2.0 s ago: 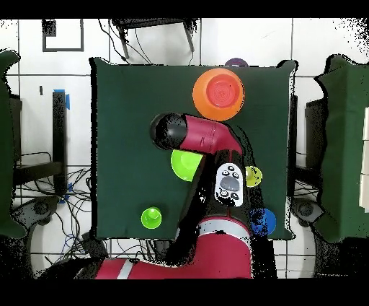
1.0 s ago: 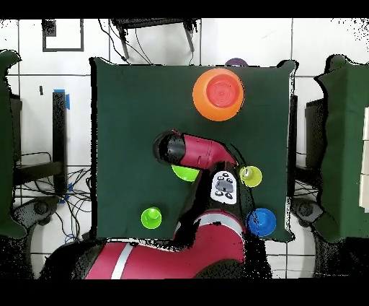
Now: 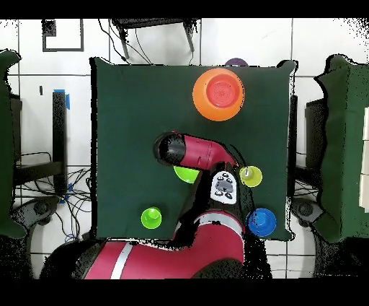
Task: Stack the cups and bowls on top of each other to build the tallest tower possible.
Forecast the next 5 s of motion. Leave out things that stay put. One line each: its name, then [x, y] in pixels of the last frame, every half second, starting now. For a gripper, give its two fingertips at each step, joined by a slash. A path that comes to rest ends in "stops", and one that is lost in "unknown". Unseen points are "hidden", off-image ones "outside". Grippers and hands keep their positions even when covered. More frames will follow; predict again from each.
green bowl: [193, 163] [195, 162] [195, 161] [195, 160] [195, 160] [195, 160] [196, 162] [198, 165] [199, 165] stops
gripper: [185, 143]/[185, 143] [187, 143]/[187, 143] [187, 141]/[189, 143] [187, 138]/[195, 146] [188, 139]/[195, 147] [188, 137]/[195, 145] [188, 140]/[195, 148] [190, 145]/[192, 147] stops

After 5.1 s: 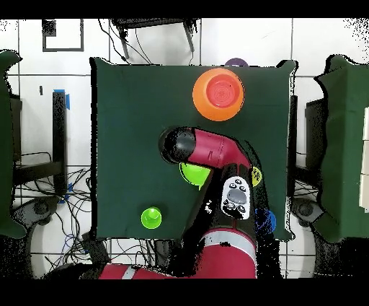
green bowl: [201, 164] [205, 154] [209, 140] [212, 131] [220, 119] [230, 107] [233, 101] [232, 100] [232, 97] [232, 95] [231, 94]
gripper: [190, 145]/[190, 145] [192, 135]/[192, 135] [195, 119]/[195, 119] [196, 110]/[196, 110] [203, 98]/[203, 98] [220, 82]/[220, 82] [220, 80]/[220, 80] [219, 80]/[219, 80] [219, 76]/[219, 76] stops

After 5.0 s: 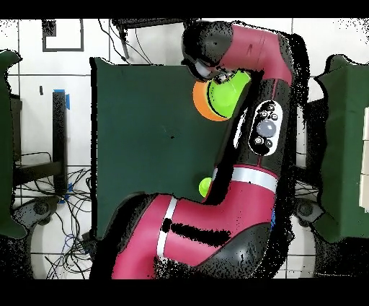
green bowl: [231, 94] [231, 94] [231, 94] [231, 92] [230, 89] stops
gripper: [218, 73]/[218, 73] [218, 74]/[218, 74] [219, 74]/[219, 74] [220, 72]/[220, 72] [218, 70]/[218, 70] [216, 69]/[216, 69] [214, 64]/[223, 71] [214, 69]/[223, 77] [208, 70]/[217, 78] [207, 65]/[216, 73] [212, 64]/[221, 73]

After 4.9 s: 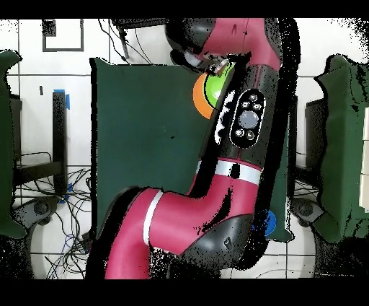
gripper: [211, 63]/[220, 72] [215, 67]/[224, 76] [217, 78]/[226, 88] [222, 93]/[231, 103] [226, 108]/[234, 119] [232, 123]/[239, 134] [233, 135]/[240, 146] [228, 143]/[235, 153] [227, 146]/[234, 155] [226, 145]/[233, 155] [223, 143]/[229, 153]

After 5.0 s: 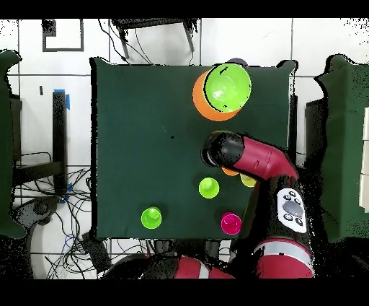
gripper: [223, 143]/[229, 153] [222, 143]/[228, 152] [222, 146]/[229, 155] [222, 148]/[228, 157] [219, 151]/[226, 159] [219, 151]/[226, 159] [220, 149]/[227, 157] [222, 142]/[229, 151] [223, 137]/[230, 146] [220, 140]/[227, 149] [210, 149]/[217, 157]

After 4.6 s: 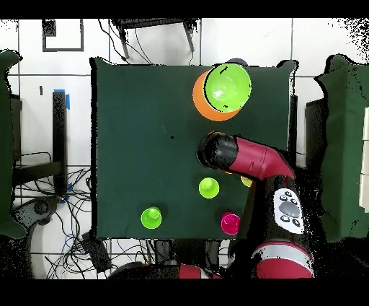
green cup: [209, 188] [209, 188] [209, 188] [209, 188] [209, 188] [209, 187] hidden hidden hidden hidden [215, 180]
gripper: [218, 141]/[225, 150] [209, 149]/[217, 158] [207, 155]/[215, 164] [204, 165]/[211, 173] [202, 168]/[209, 177] [202, 168]/[209, 176] [202, 172]/[205, 177] [206, 175]/[206, 175] [205, 178]/[205, 178] [206, 177]/[206, 177] [210, 171]/[210, 171]

